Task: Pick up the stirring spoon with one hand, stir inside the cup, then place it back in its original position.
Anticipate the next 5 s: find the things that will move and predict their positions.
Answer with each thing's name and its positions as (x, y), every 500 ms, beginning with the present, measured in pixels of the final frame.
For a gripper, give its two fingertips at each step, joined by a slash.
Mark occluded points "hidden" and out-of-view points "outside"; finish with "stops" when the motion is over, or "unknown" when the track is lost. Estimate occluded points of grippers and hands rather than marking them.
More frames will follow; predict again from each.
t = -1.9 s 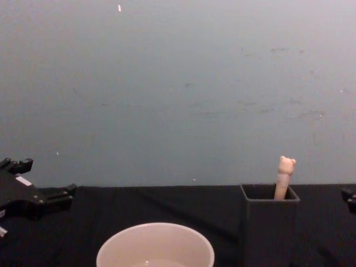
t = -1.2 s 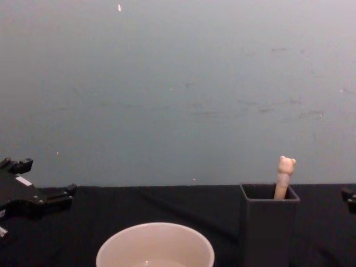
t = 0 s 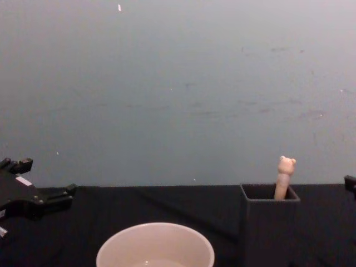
metal spoon with pink bear handle: (277, 210) (277, 210) (277, 210) (277, 210) (277, 210) (277, 210) (278, 210) (280, 210) (281, 209) (279, 188) (276, 162)
robot's right gripper: (350, 183)/outside (337, 186)/outside (295, 184)/(328, 165) (268, 178)/(303, 162) (263, 178)/(298, 165) (263, 178)/(298, 164) (265, 177)/(296, 165) (273, 173)/(288, 168) (278, 172)/(286, 169) (275, 172)/(283, 169) (276, 145)/(284, 143)

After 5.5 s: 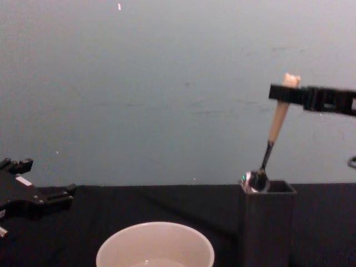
metal spoon with pink bear handle: (273, 136) (241, 147) (209, 159) (184, 185) (164, 221) (166, 223) (173, 216) (181, 210) (172, 225) (169, 231) (177, 225)
robot's right gripper: (275, 92)/(283, 92) (253, 56)/(261, 57) (209, 91)/(217, 91) (182, 142)/(191, 139) (157, 179)/(166, 174) (126, 188)/(136, 182) (129, 168)/(139, 164) (168, 164)/(177, 160) (178, 184)/(186, 178) (140, 186)/(149, 180) (132, 173)/(141, 168)

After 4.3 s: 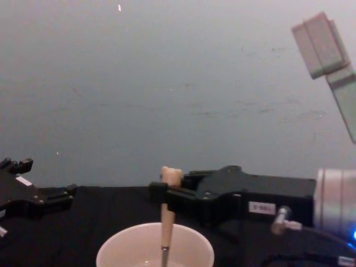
metal spoon with pink bear handle: (166, 234) (174, 227) (182, 221) (190, 215) (169, 222) (148, 229) (162, 220) (182, 221) (171, 233) (154, 231) (151, 222)
robot's right gripper: (157, 190)/(166, 184) (129, 178)/(138, 173) (150, 163)/(159, 159) (179, 170)/(187, 165) (170, 192)/(178, 185) (133, 189)/(142, 182) (145, 174)/(154, 169) (177, 177)/(185, 172) (165, 193)/(173, 186) (130, 193)/(140, 186) (143, 178)/(152, 173)

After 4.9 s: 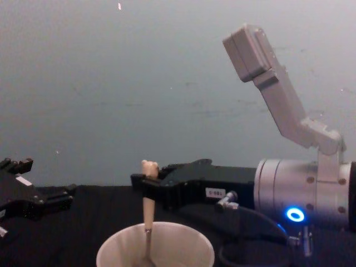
metal spoon with pink bear handle: (149, 222) (163, 220) (178, 218) (191, 200) (203, 178) (226, 147) (264, 118) (290, 122) (286, 148) (277, 180) (270, 206)
robot's right gripper: (136, 182)/(145, 176) (169, 181)/(177, 176) (175, 174)/(183, 168) (174, 168)/(182, 164) (190, 142)/(198, 140) (230, 95)/(238, 97) (273, 69)/(281, 72) (298, 72)/(305, 74) (289, 102)/(296, 103) (272, 145)/(280, 145) (266, 167)/(274, 166)

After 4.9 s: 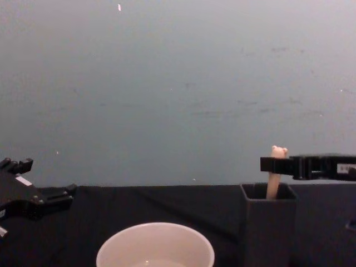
metal spoon with pink bear handle: (270, 205) (272, 207) (274, 209) stops
robot's right gripper: (266, 165)/(274, 163) (266, 174)/(274, 172) (271, 176)/(279, 175) (274, 175)/(282, 174) (270, 175)/(282, 174) (261, 177)/(290, 173) (260, 164)/(294, 160) (298, 110)/(340, 111) (320, 191)/outside (324, 202)/outside (323, 201)/outside

